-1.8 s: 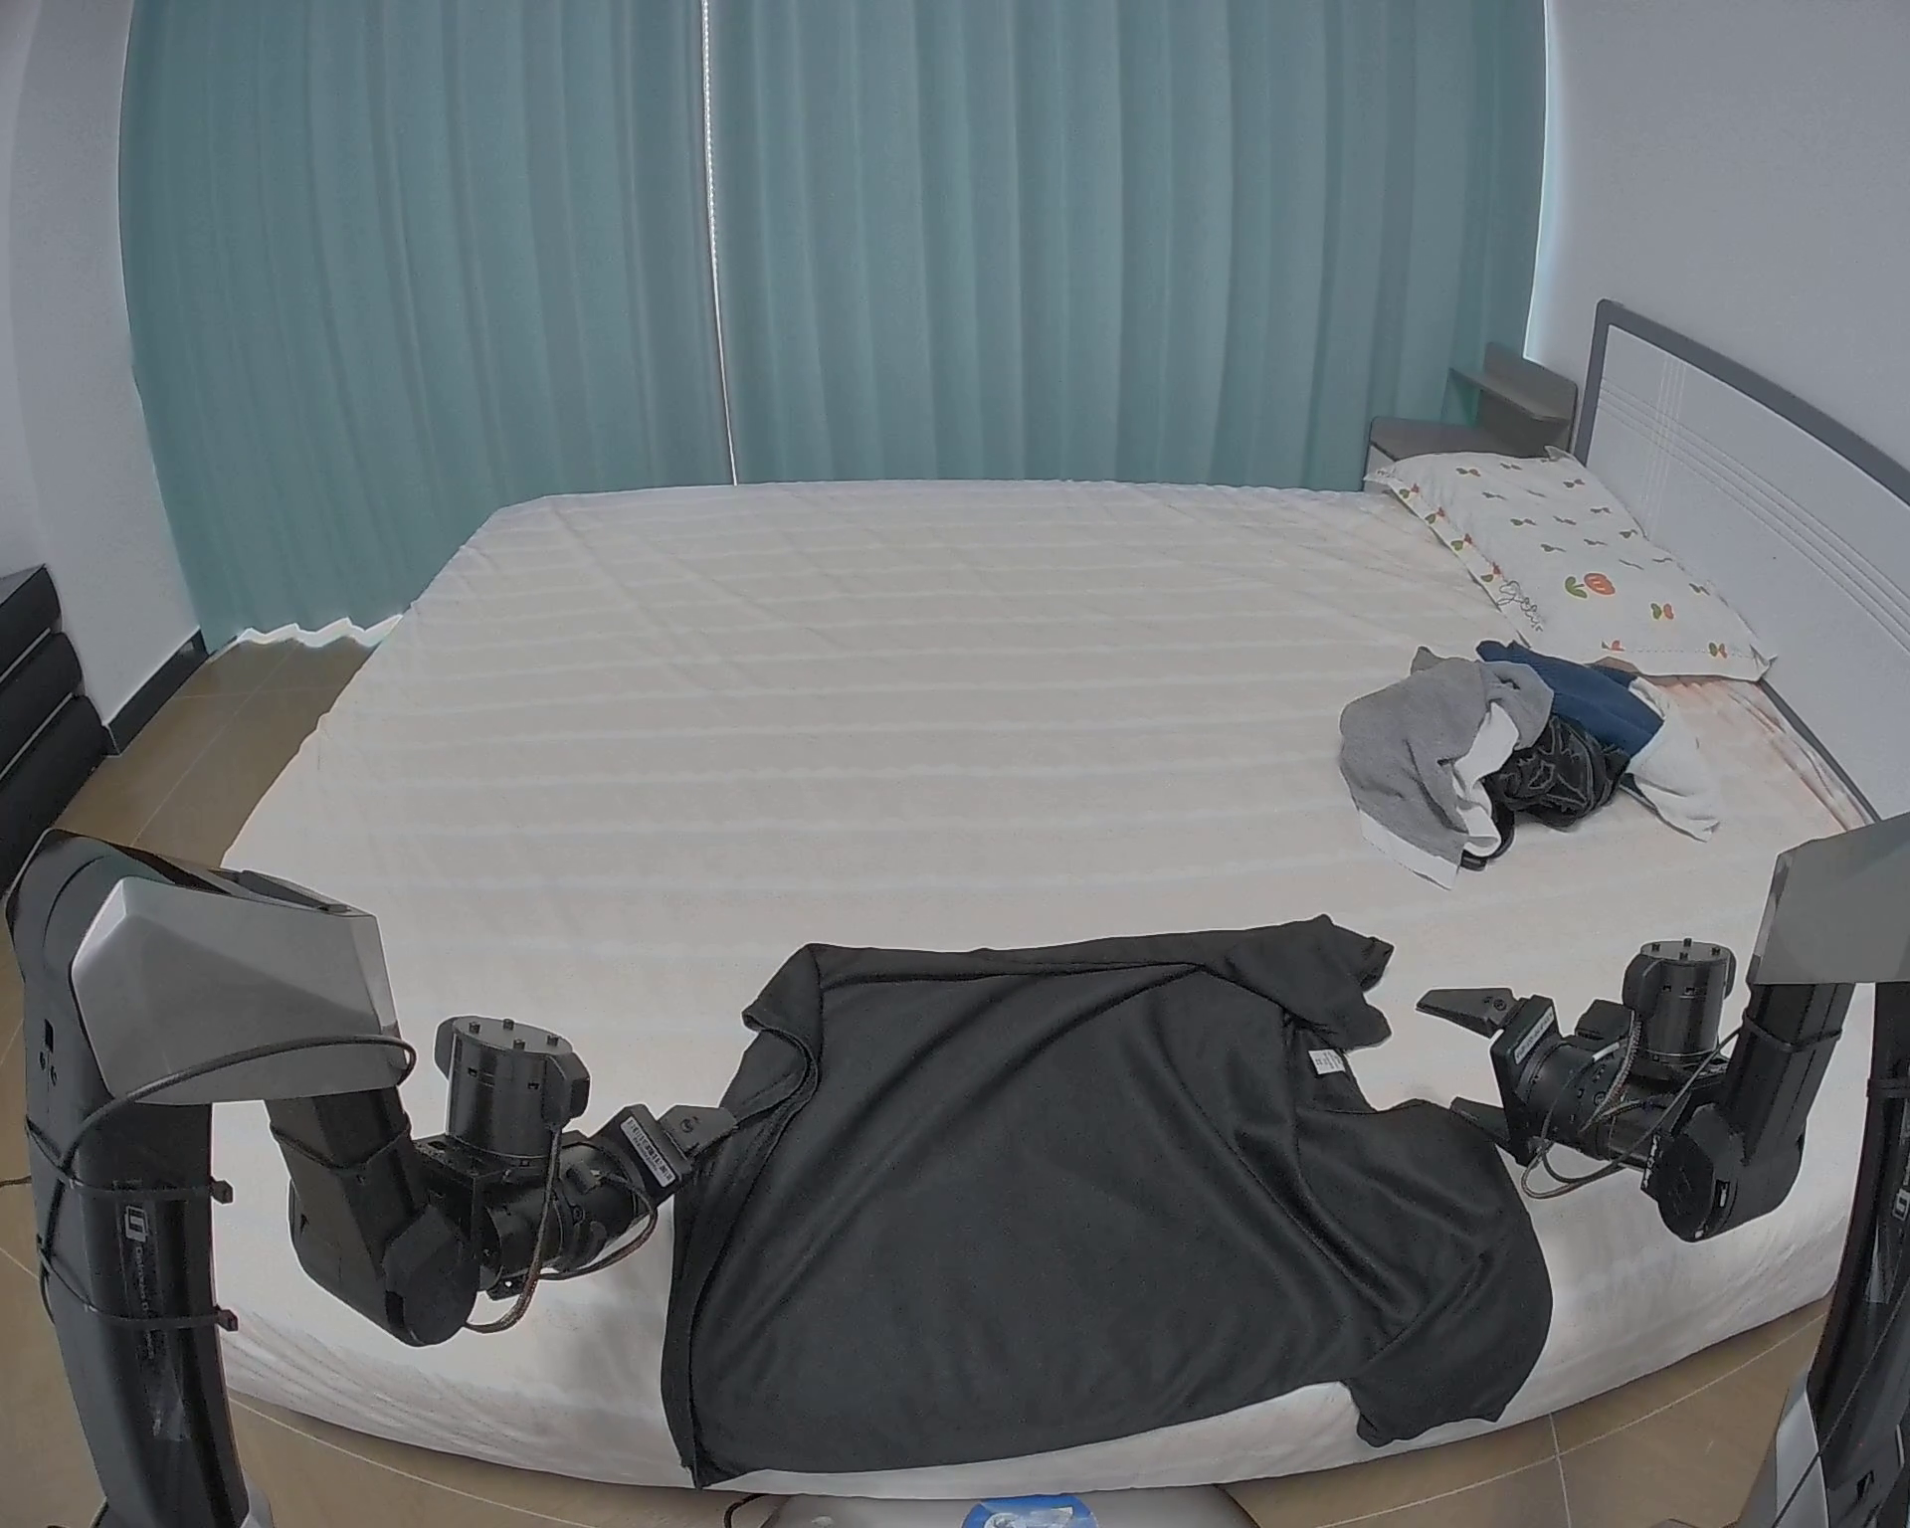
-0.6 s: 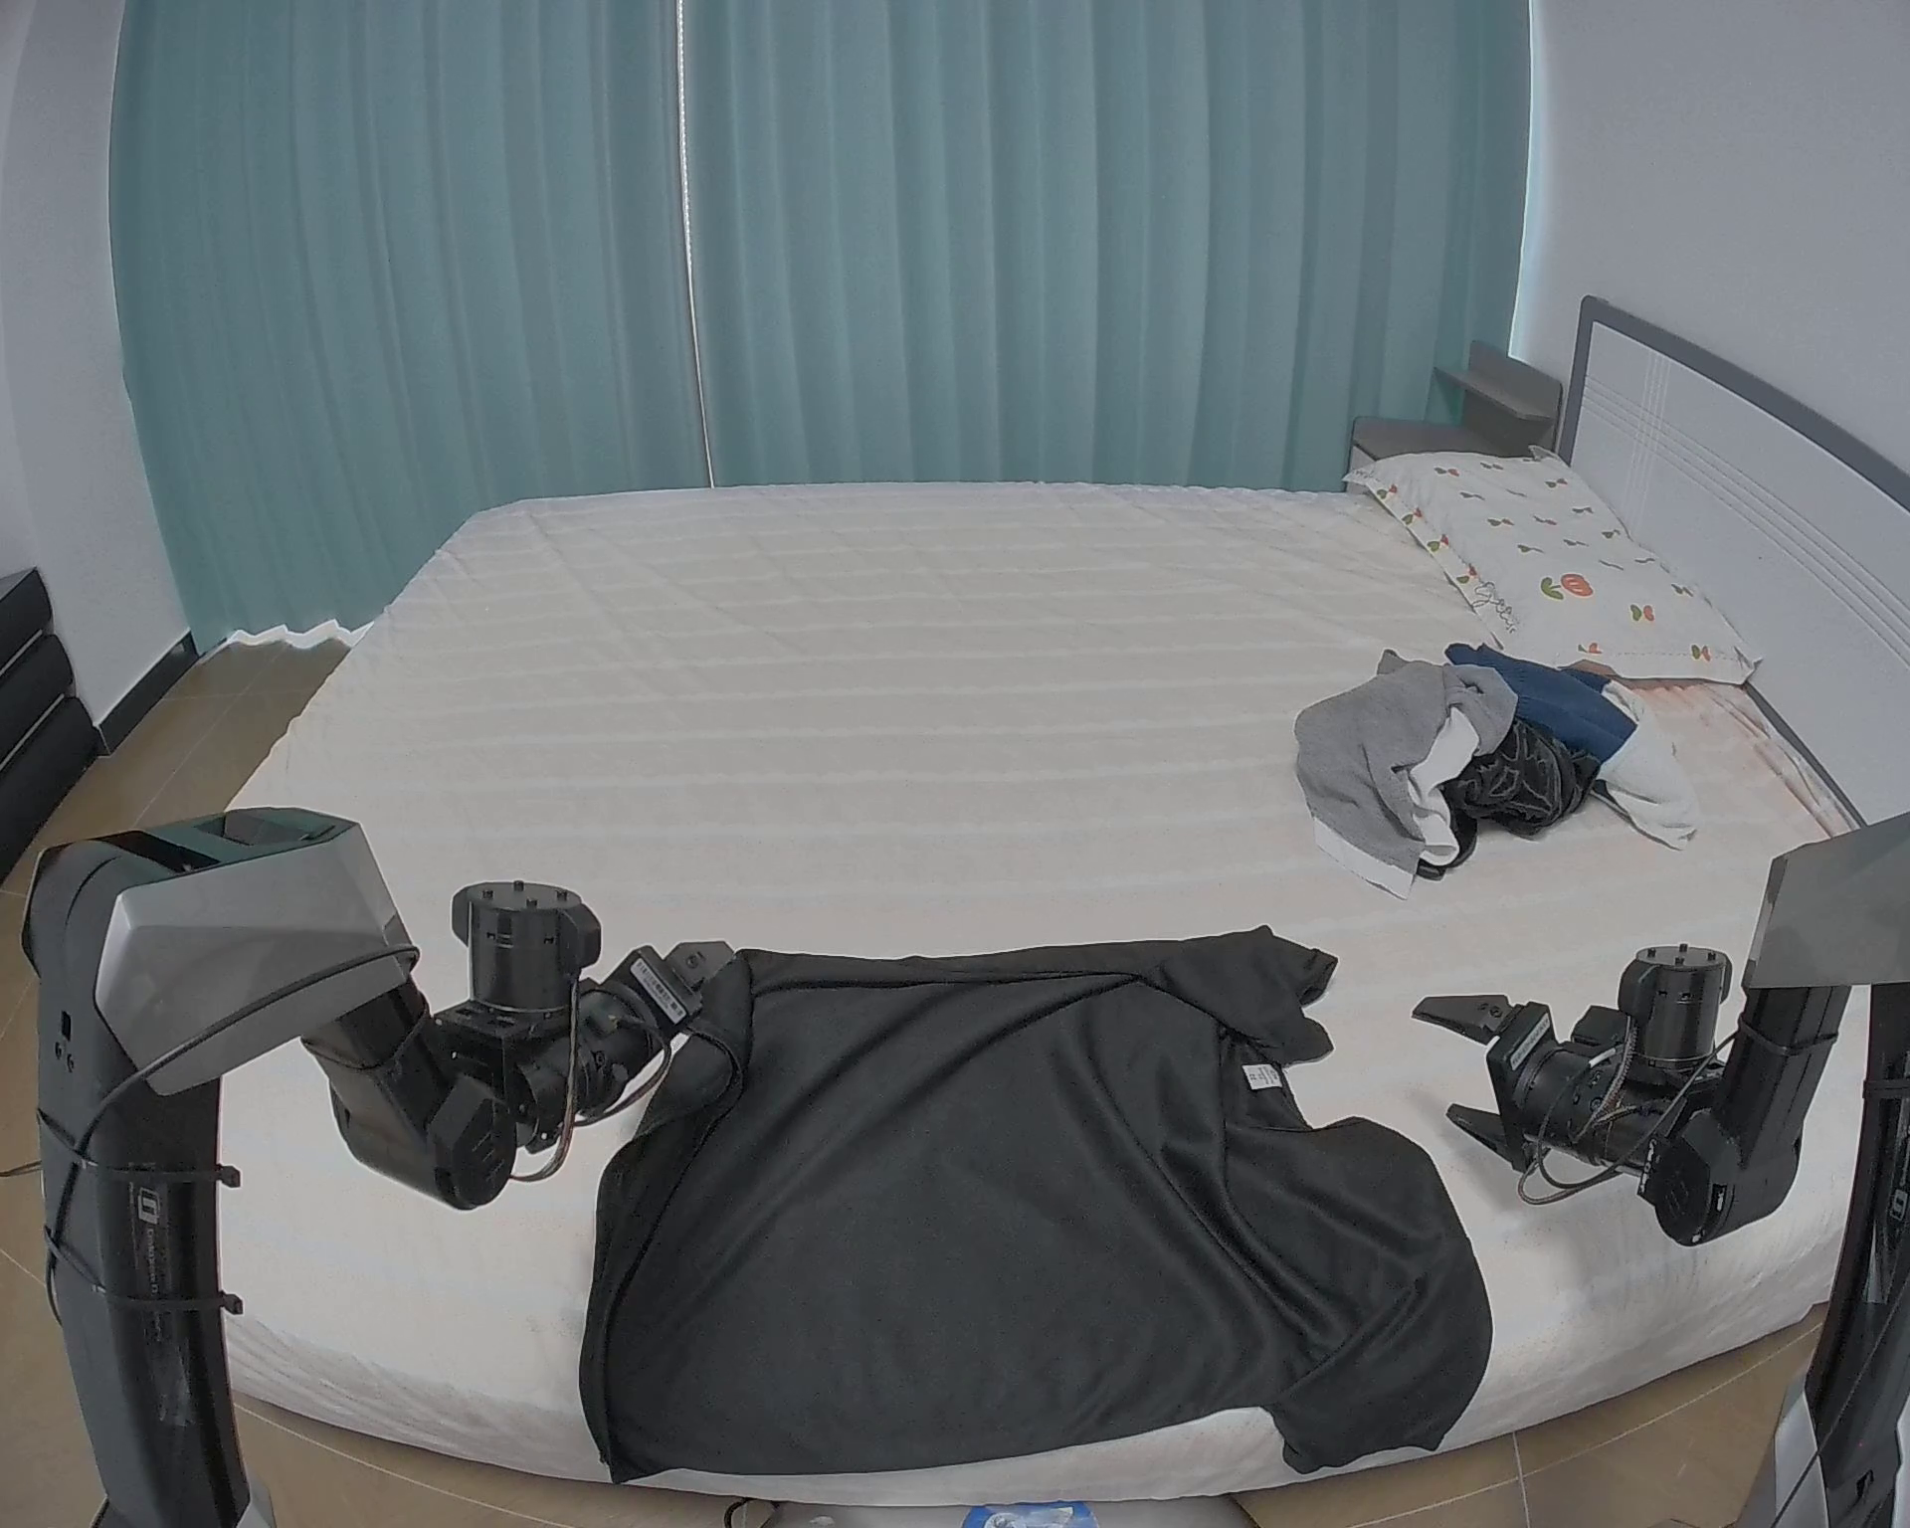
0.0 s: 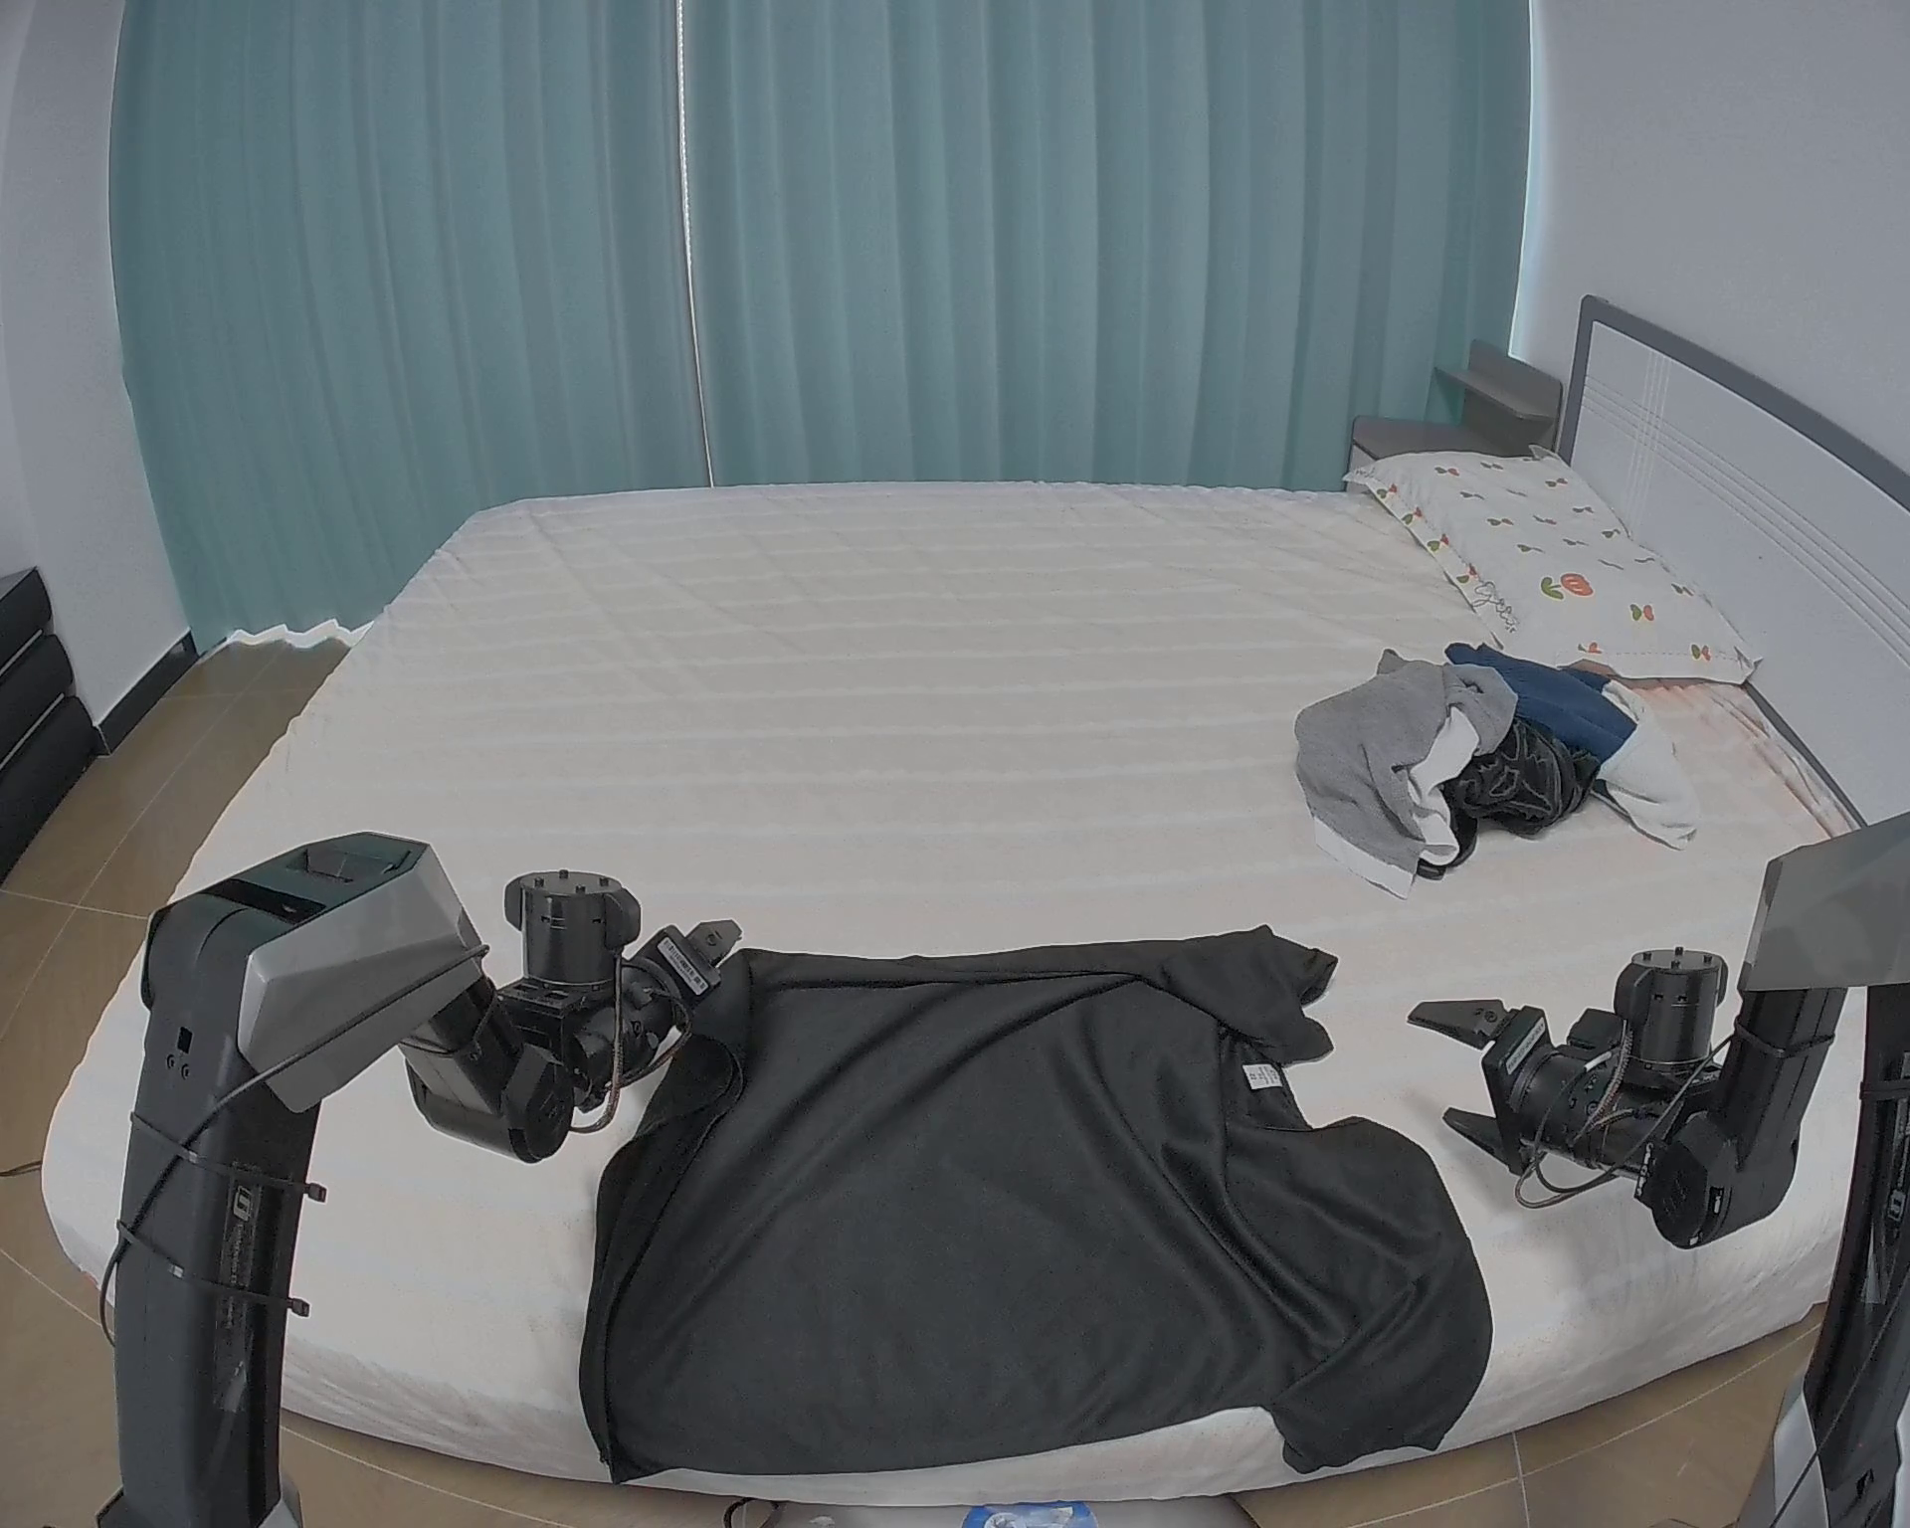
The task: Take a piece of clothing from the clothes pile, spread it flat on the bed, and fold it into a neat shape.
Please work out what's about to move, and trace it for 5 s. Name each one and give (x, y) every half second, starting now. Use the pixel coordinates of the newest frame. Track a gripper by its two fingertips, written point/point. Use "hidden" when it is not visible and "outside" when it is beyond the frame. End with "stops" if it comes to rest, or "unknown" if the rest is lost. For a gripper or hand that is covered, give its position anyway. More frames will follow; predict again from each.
robot's left gripper: (652, 1003)/(733, 930) (660, 1024)/(743, 961) (686, 983)/(691, 979) (630, 916)/(634, 912) (615, 923)/(639, 900) (600, 966)/(657, 879) stops
robot's right gripper: (1421, 1006)/(1453, 1104) (1420, 1007)/(1452, 1105) (1419, 1009)/(1452, 1106) (1420, 1009)/(1453, 1106) (1419, 1008)/(1452, 1105) (1372, 1011)/(1414, 1103) (1312, 975)/(1385, 1047) (1261, 1006)/(1350, 1056) (1297, 994)/(1303, 997) (1289, 812)/(1295, 816) (1213, 730)/(1279, 771)

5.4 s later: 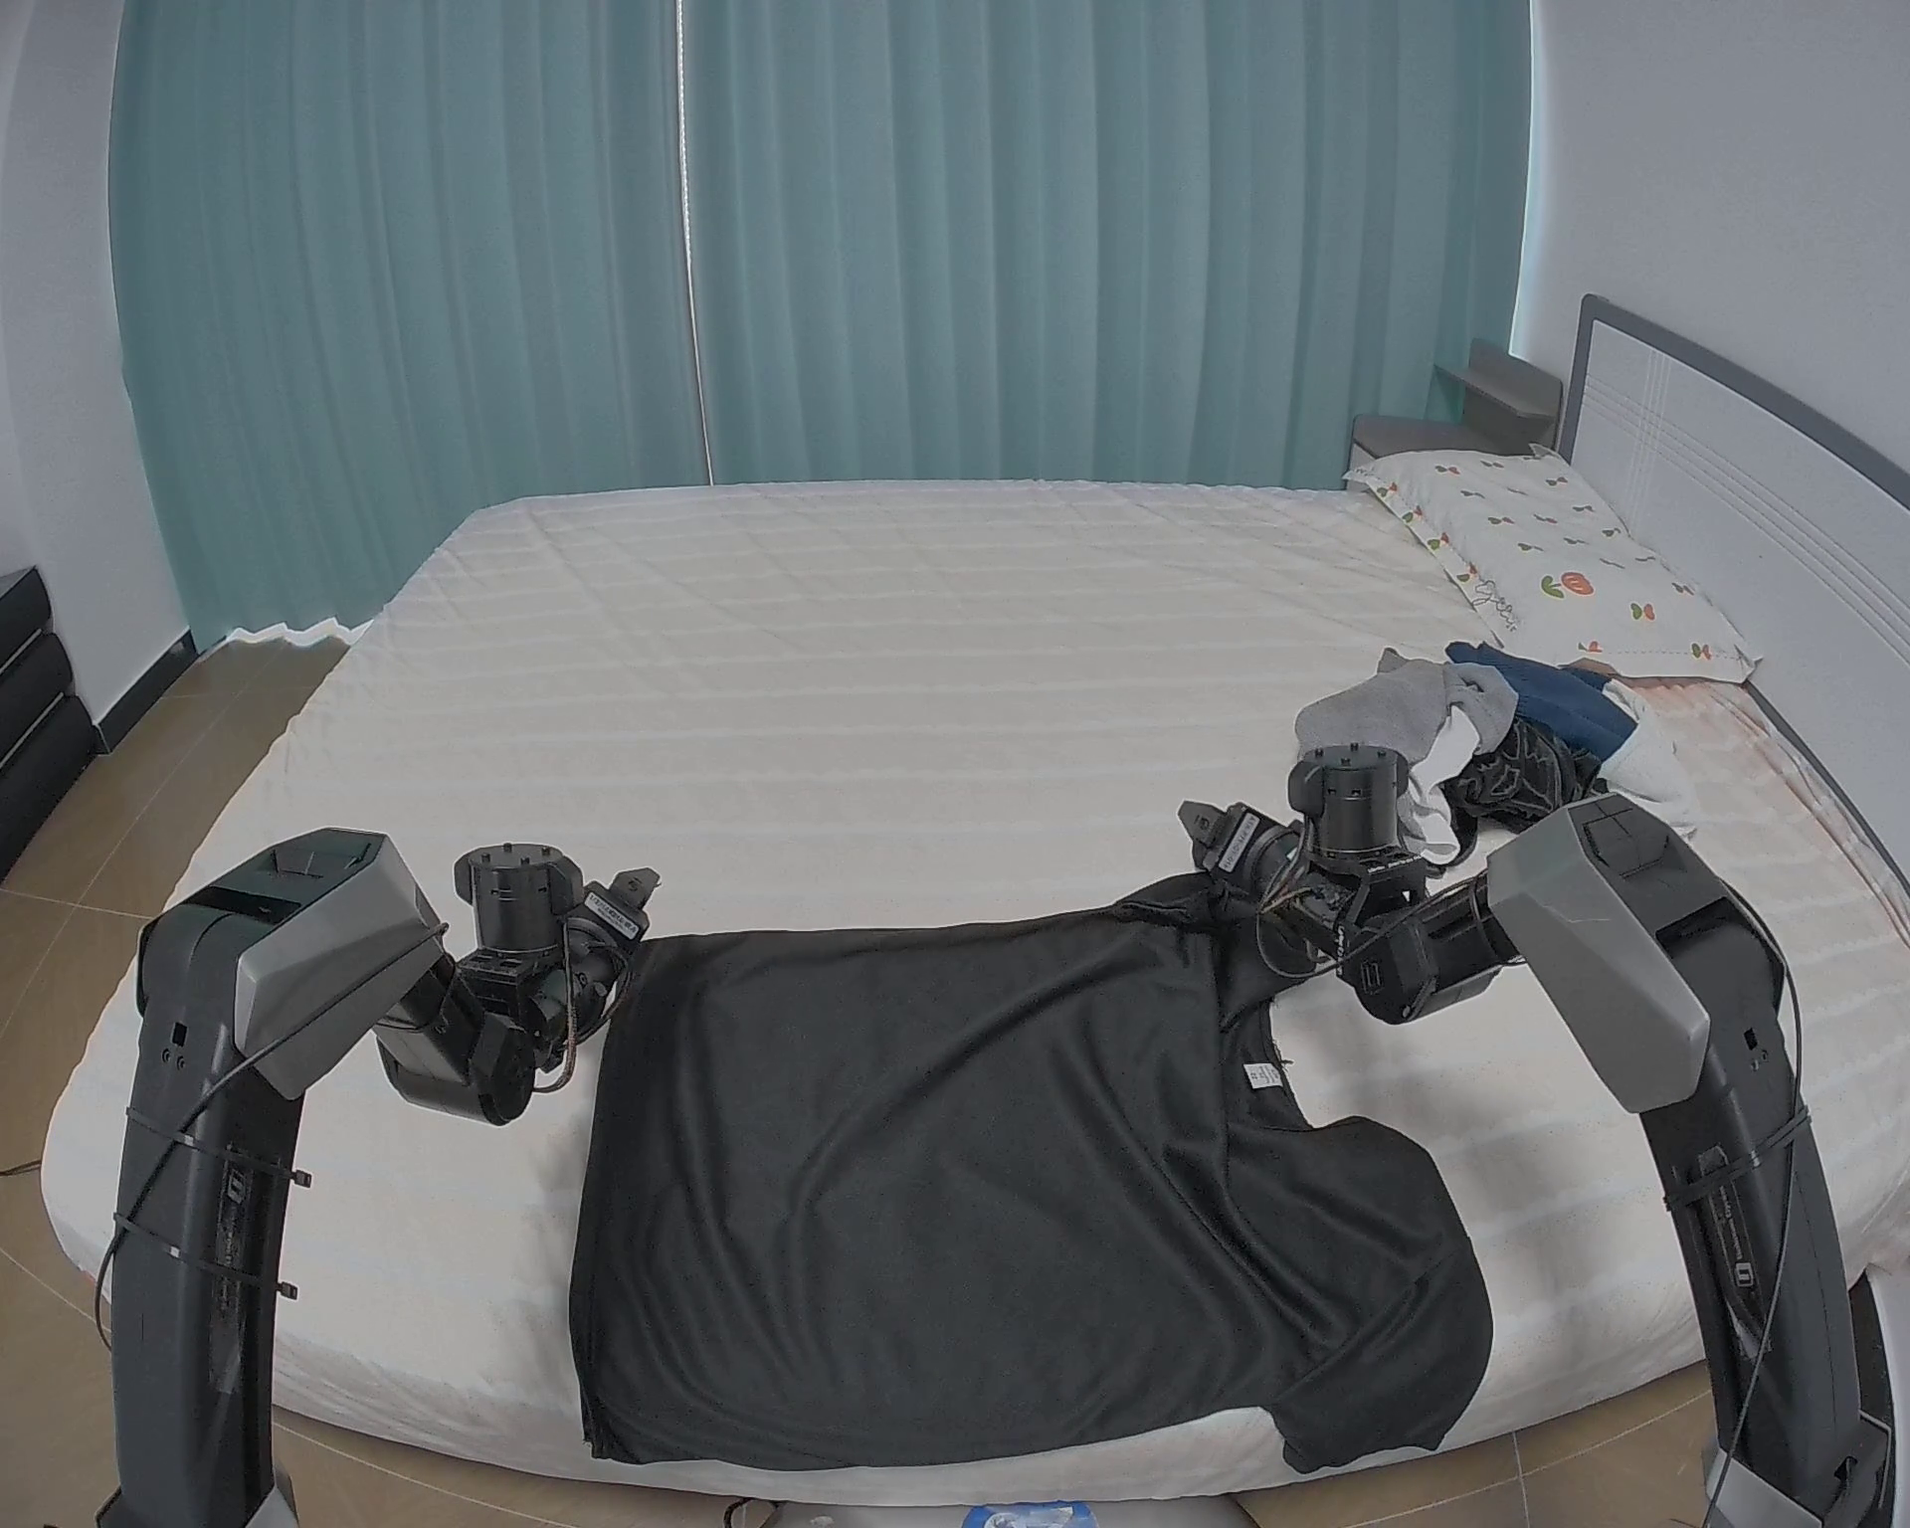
robot's right gripper: (1197, 799)/(1289, 850) (1259, 867)/(1347, 918) (1266, 921)/(1351, 973) (1286, 921)/(1303, 931) (1306, 802)/(1311, 806) (1253, 780)/(1327, 819) (1249, 895)/(1339, 938) (1263, 984)/(1348, 1026) (1277, 1015)/(1348, 1040) (1324, 1024)/(1329, 1025) (1412, 978)/(1417, 979)

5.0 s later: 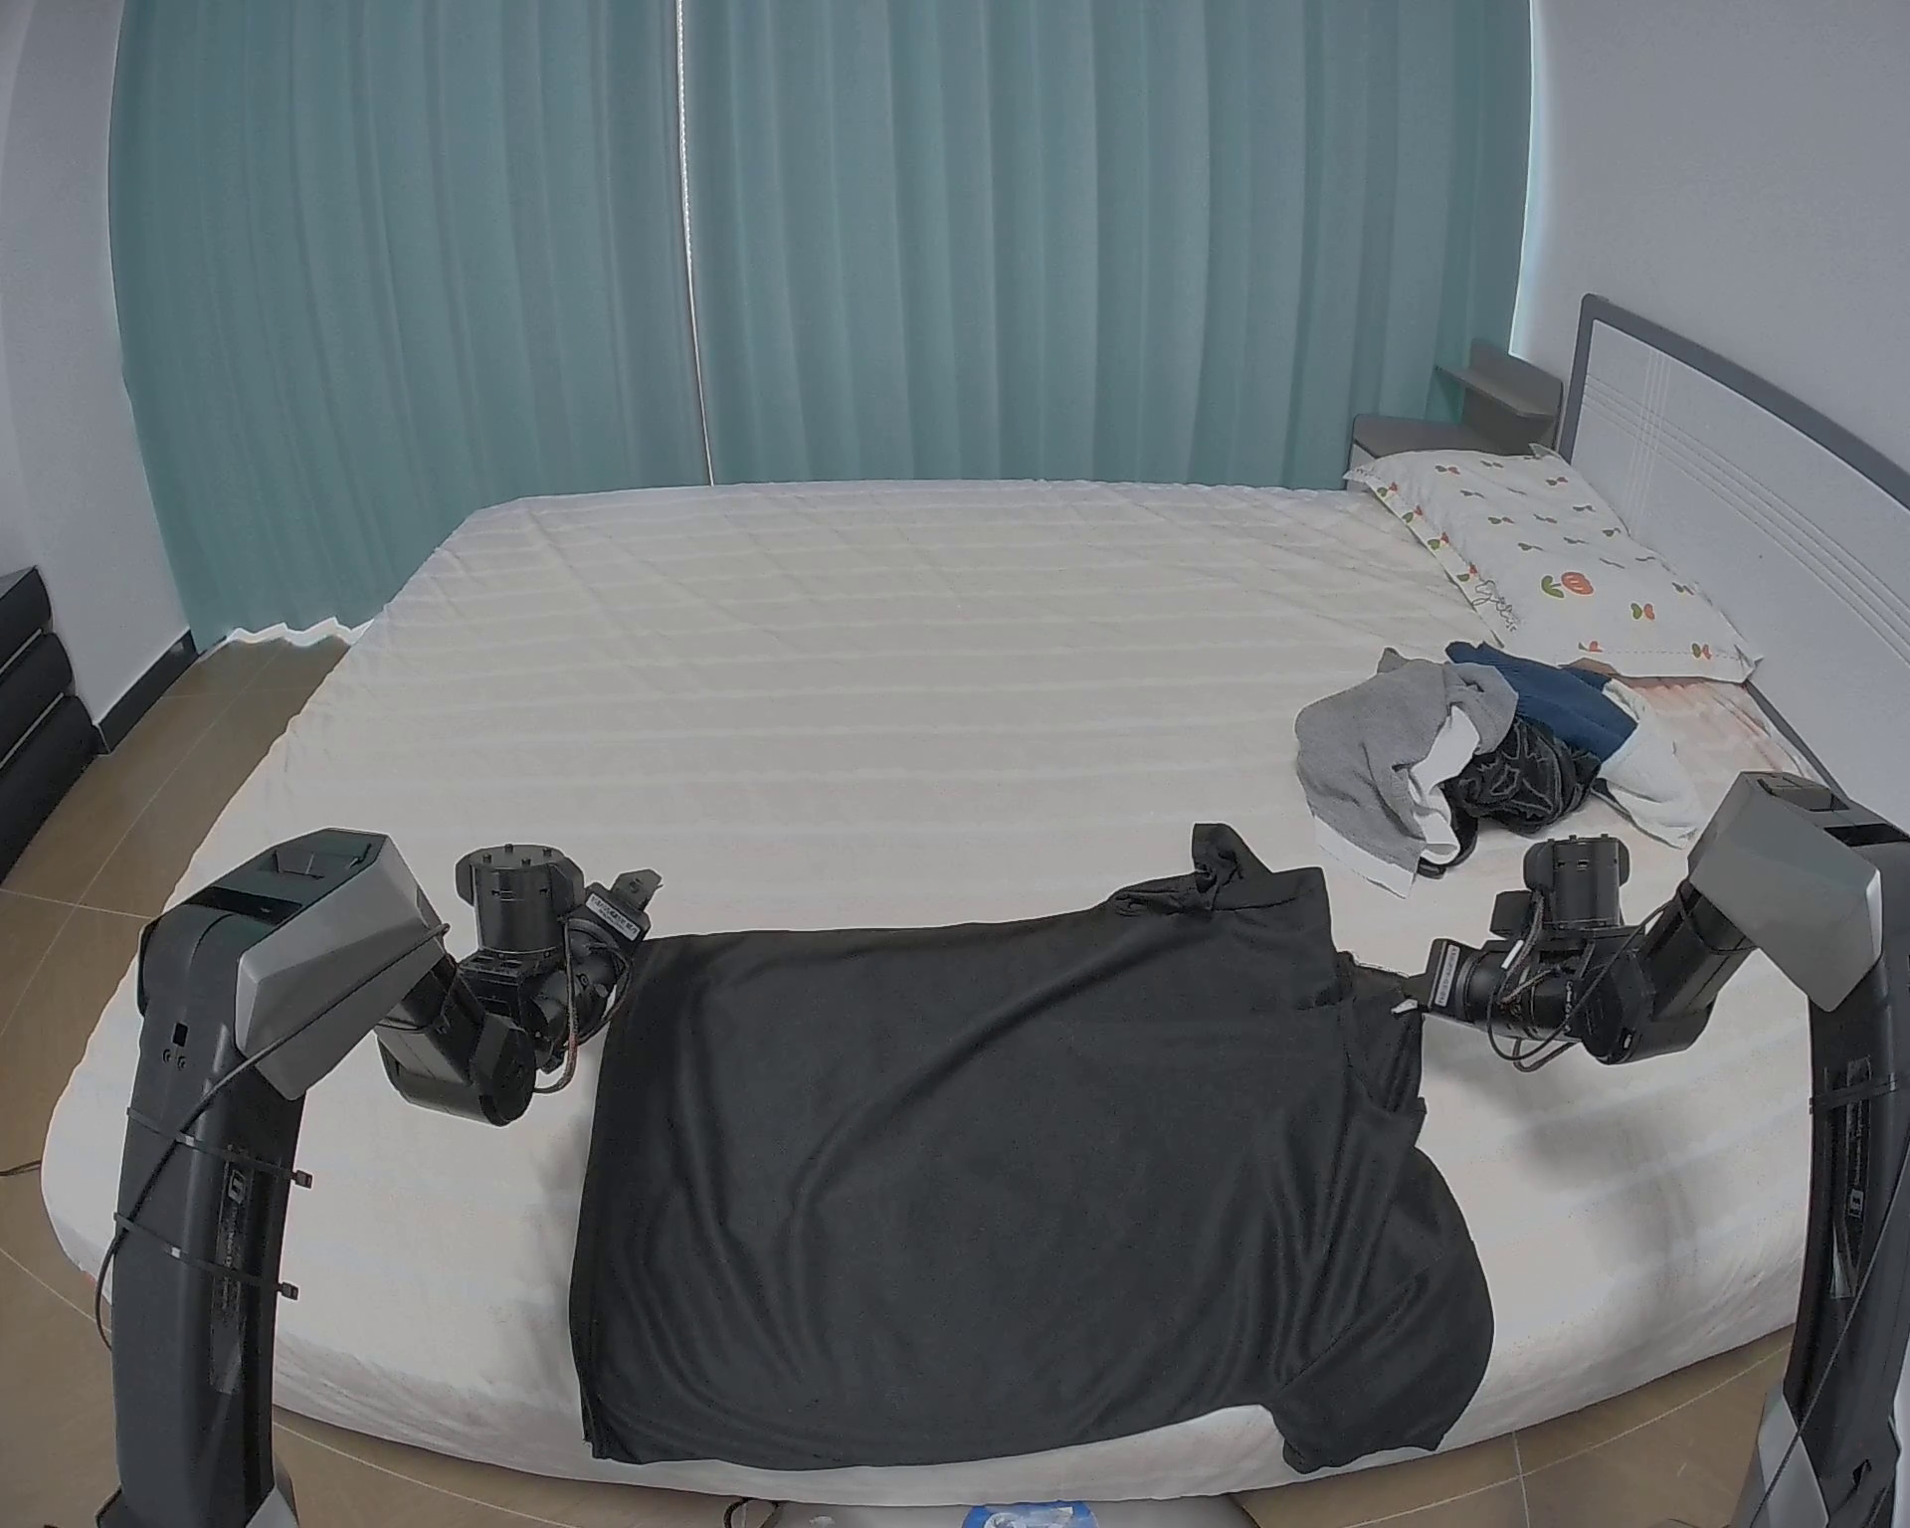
robot's left gripper: (598, 971)/(654, 880) (598, 971)/(654, 881) (604, 968)/(666, 882) (606, 970)/(672, 888) (606, 959)/(678, 881) (613, 971)/(690, 898) (635, 941)/(661, 917) (601, 875)/(605, 870) (560, 850)/(564, 845) (530, 841)/(533, 836) (530, 871)/(532, 866)
robot's right gripper: (1416, 977)/(1420, 978) (1439, 942)/(1444, 943) (1421, 968)/(1446, 975) (1412, 958)/(1486, 1020) (1436, 953)/(1491, 1035) (1418, 1001)/(1472, 1083) stops

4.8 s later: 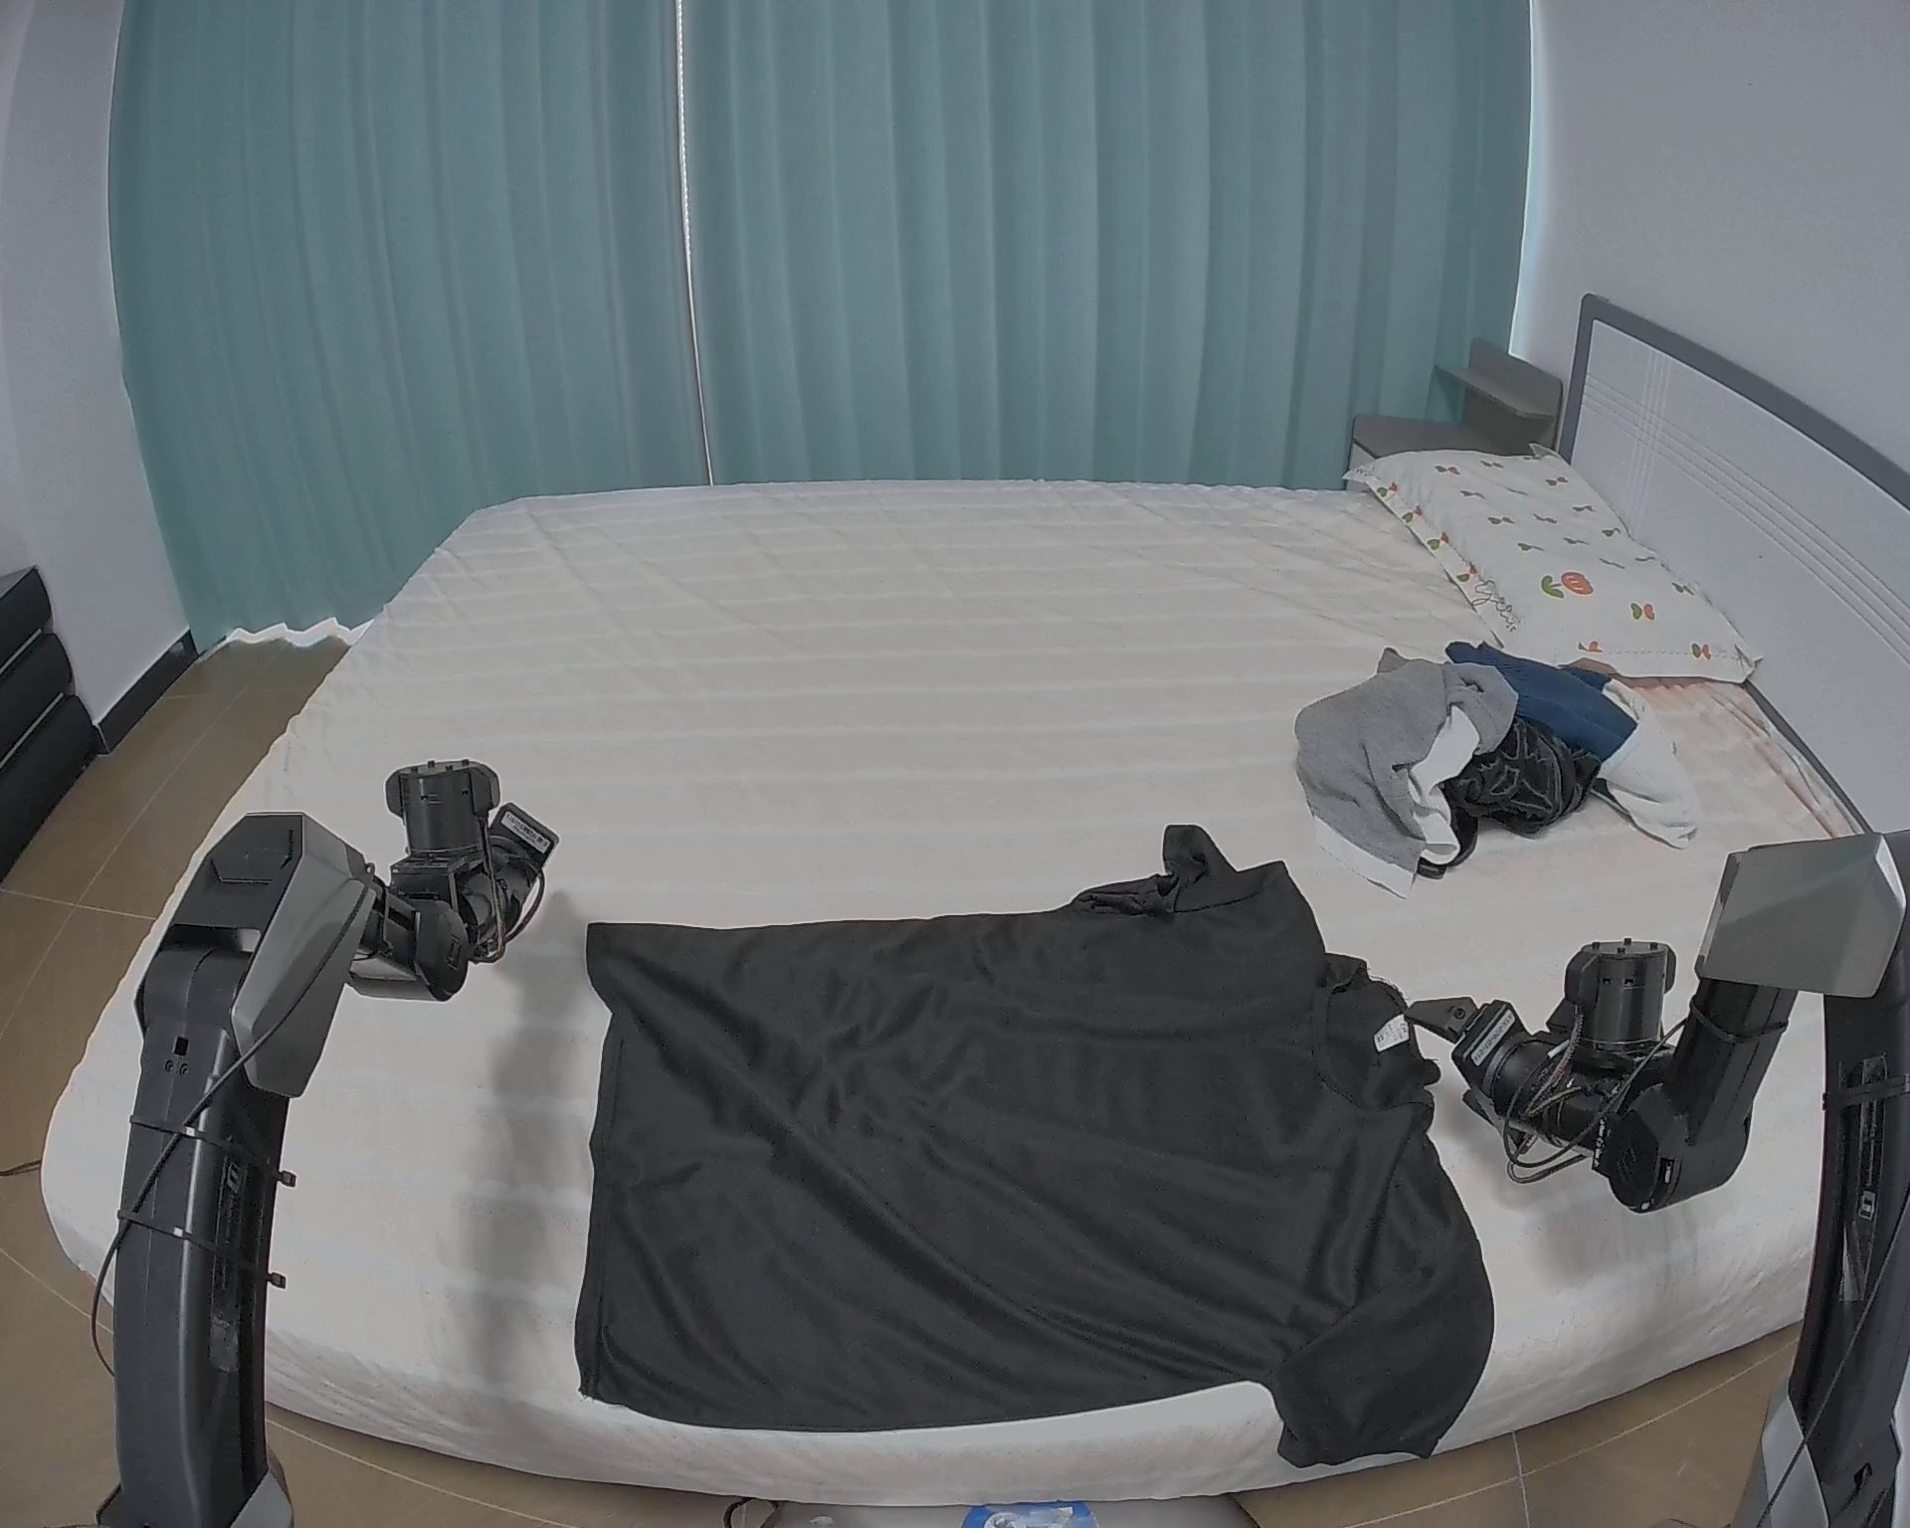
black t-shirt: (1009, 1152) (1009, 1152) (1009, 1136) (1009, 1090) (1009, 1055) stops
robot's left gripper: (528, 855)/(531, 850) (537, 900)/(540, 894) (580, 1010)/(583, 1005) (612, 1141)/(616, 1136) (616, 1188)/(620, 1184) (567, 1225)/(663, 1167) (589, 1245)/(701, 1206) (652, 1243)/(662, 1240) (610, 1252)/(619, 1250) (598, 1239)/(607, 1236) (568, 1239)/(577, 1237)
robot's right gripper: (1417, 1004)/(1471, 1086) (1424, 997)/(1477, 1078) (1441, 1015)/(1499, 1092) (1430, 1108)/(1488, 1181) (1424, 1128)/(1482, 1202) (1422, 1129)/(1481, 1202) (1423, 1128)/(1481, 1202) (1424, 1125)/(1484, 1197) (1407, 1146)/(1480, 1198) (1395, 1163)/(1454, 1193) (1456, 1231)/(1461, 1233)

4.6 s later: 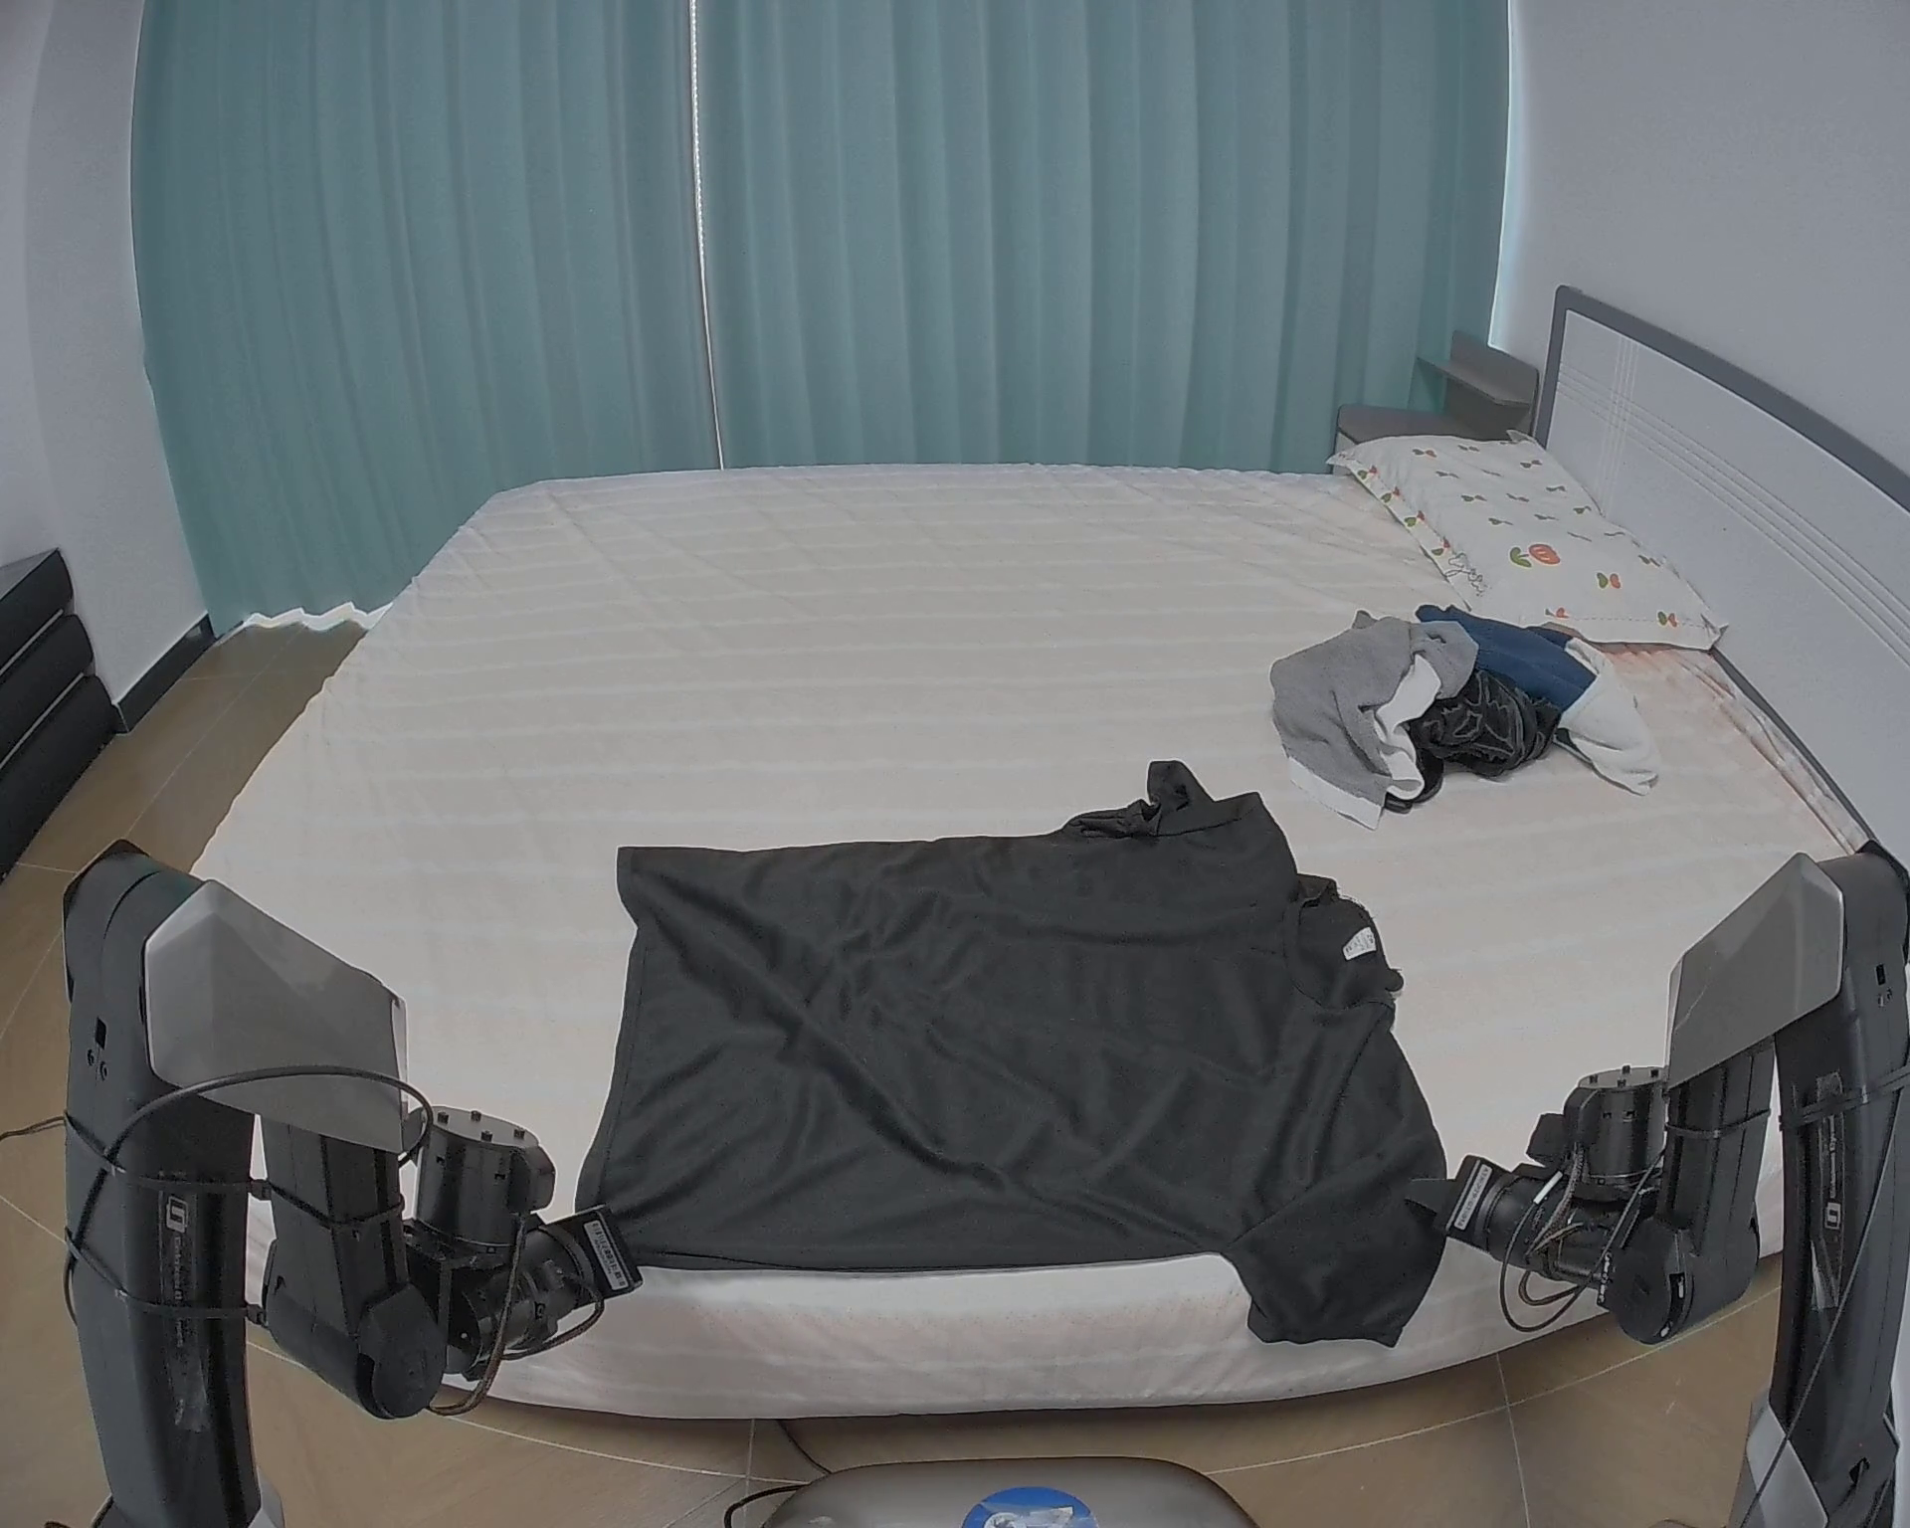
robot's left gripper: (597, 1238)/(605, 1235) (563, 1241)/(572, 1239) (547, 1277)/(556, 1277) (552, 1314)/(561, 1314) (560, 1325)/(569, 1325) (547, 1292)/(556, 1291) (540, 1262)/(549, 1261) (559, 1261)/(568, 1260) (568, 1248)/(576, 1246) (564, 1241)/(572, 1238) (559, 1228)/(566, 1225)
robot's right gripper: (1416, 1178)/(1443, 1191) (1456, 1245)/(1461, 1246) (1459, 1282)/(1464, 1283) (1458, 1288)/(1463, 1289) (1458, 1290)/(1463, 1290) (1464, 1262)/(1469, 1263) (1487, 1217)/(1491, 1218) (1490, 1230)/(1494, 1231) (1469, 1240)/(1473, 1241) (1479, 1251)/(1483, 1253) (1482, 1207)/(1486, 1208)

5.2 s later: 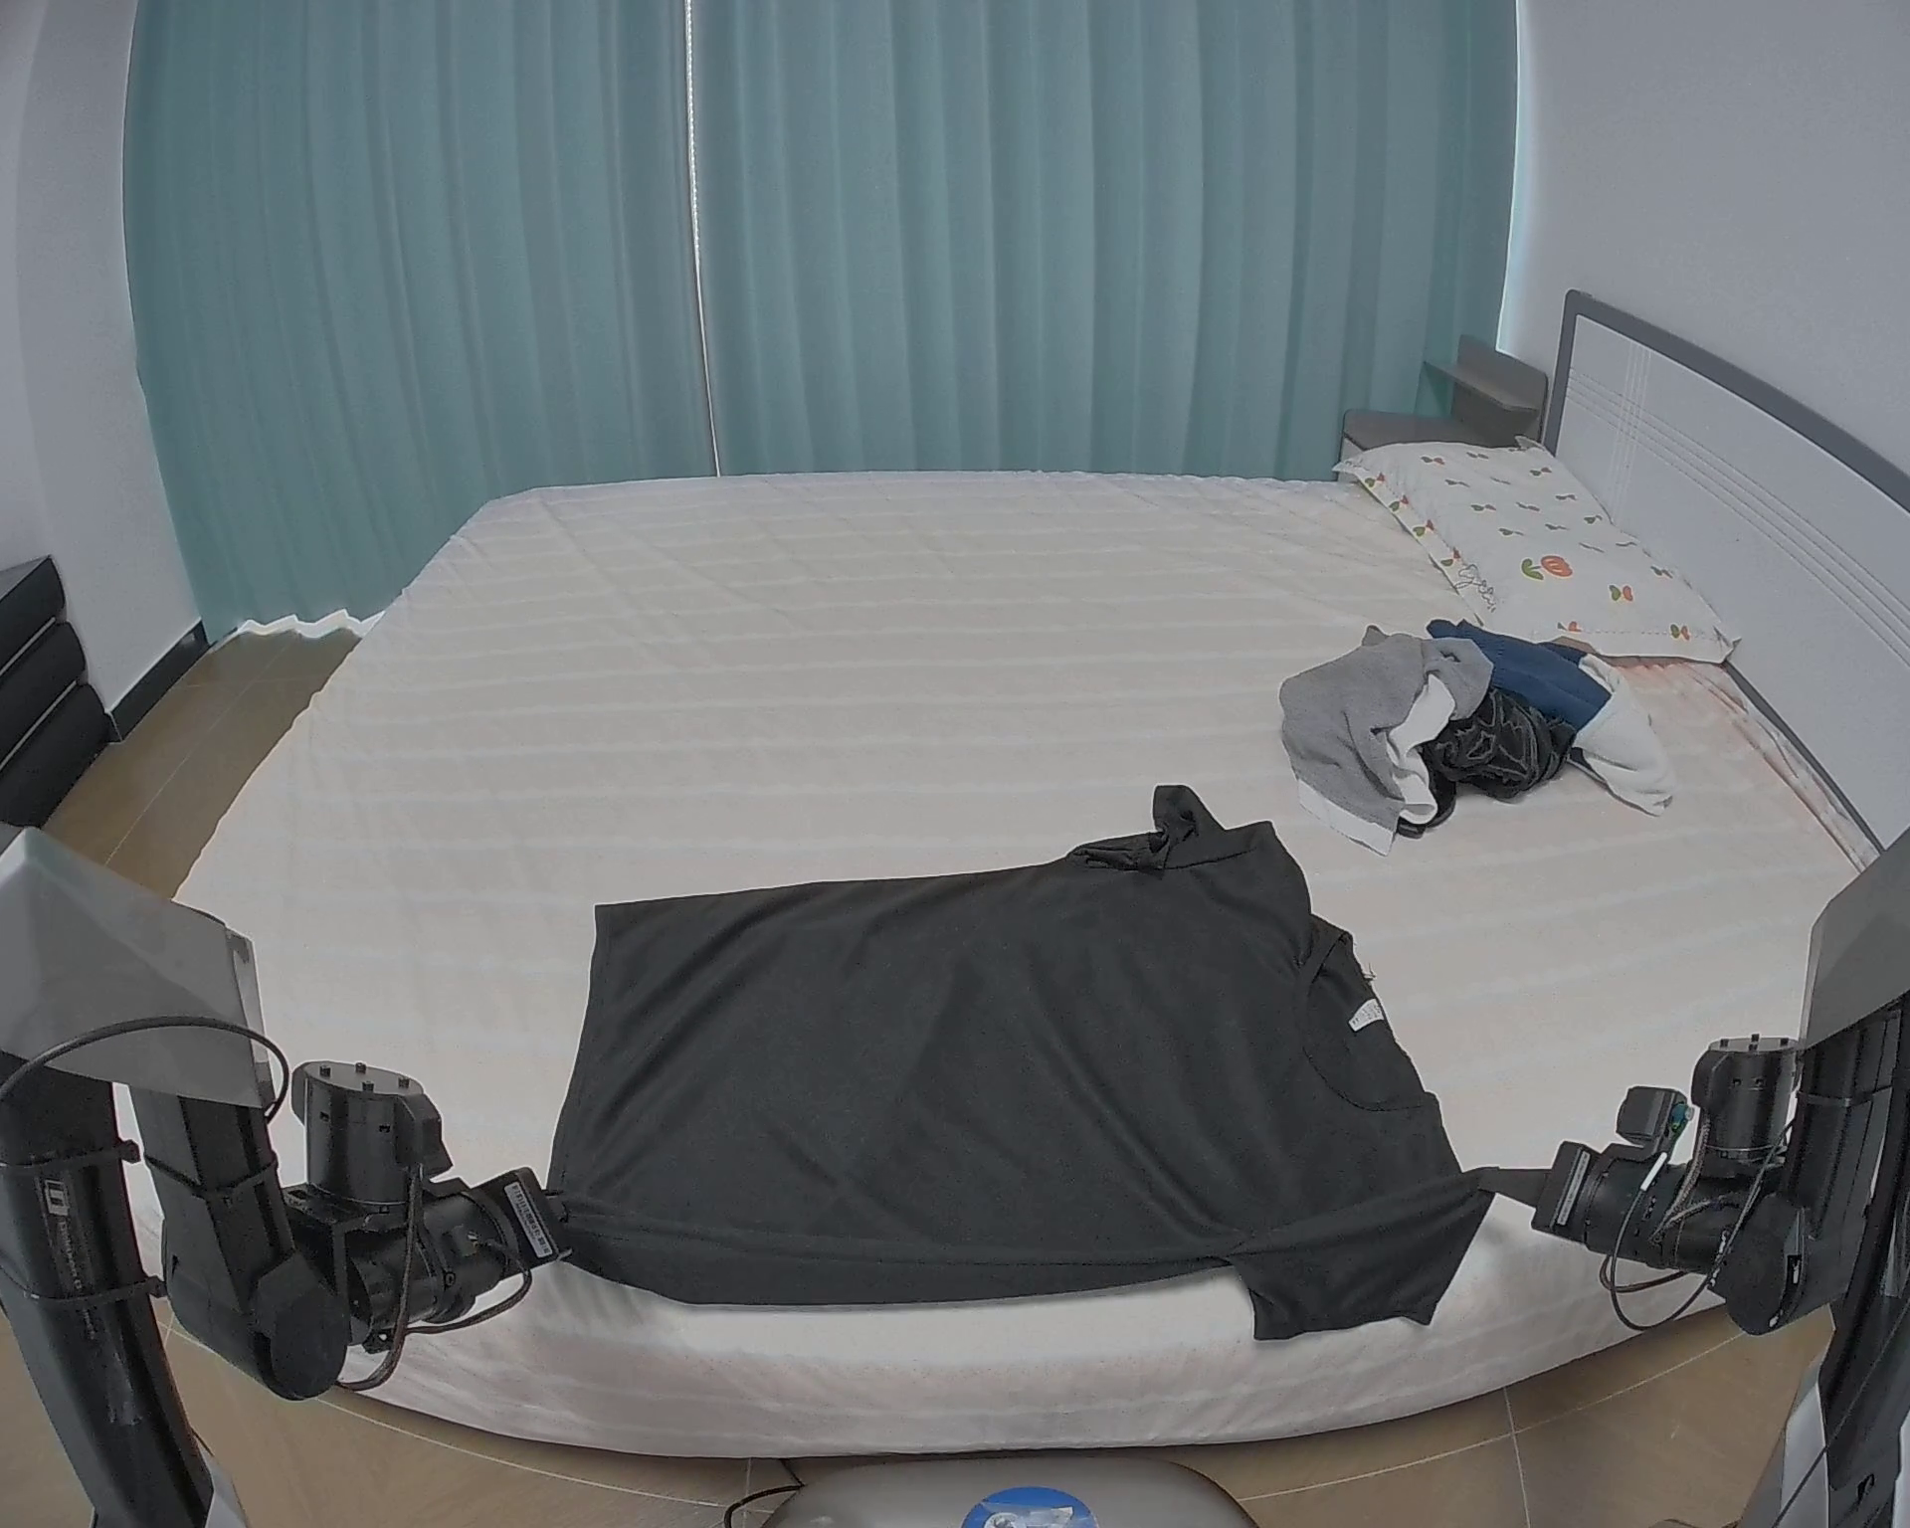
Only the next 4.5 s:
black t-shirt: (1003, 1074) (1003, 1062) (1006, 1068) (1009, 1095) (1009, 1122) (1004, 1092) (1001, 1076) stops
robot's left gripper: (547, 1208)/(555, 1205) (530, 1197)/(538, 1193) (518, 1223)/(526, 1219) (511, 1296)/(520, 1294) (497, 1339)/(507, 1338) (502, 1277)/(511, 1274) (522, 1179)/(530, 1175) (551, 1122)/(559, 1117) (571, 1113)/(578, 1109) (583, 1118)/(589, 1112)
robot's right gripper: (1491, 1172)/(1494, 1174) (1516, 1119)/(1519, 1121) (1529, 1154)/(1533, 1155) (1537, 1202)/(1541, 1203) (1547, 1237)/(1551, 1237) (1553, 1178)/(1558, 1178) (1524, 1075)/(1528, 1076) (1466, 1033)/(1470, 1034) (1431, 1025)/(1435, 1026) (1402, 1029)/(1405, 1032)

